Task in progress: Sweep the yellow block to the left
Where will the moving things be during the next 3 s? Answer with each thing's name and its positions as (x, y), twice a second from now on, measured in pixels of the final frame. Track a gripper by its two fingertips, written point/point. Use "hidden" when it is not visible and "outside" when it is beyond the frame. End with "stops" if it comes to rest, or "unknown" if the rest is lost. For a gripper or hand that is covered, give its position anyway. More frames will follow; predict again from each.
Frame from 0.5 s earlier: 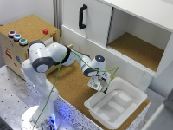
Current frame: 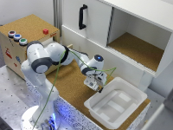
gripper: (94, 83)/(94, 83) (90, 81)/(90, 81) (86, 79)/(86, 79) (85, 76)/(85, 76) (84, 73)/(80, 71) (84, 74)/(75, 70) (84, 74)/(75, 70)

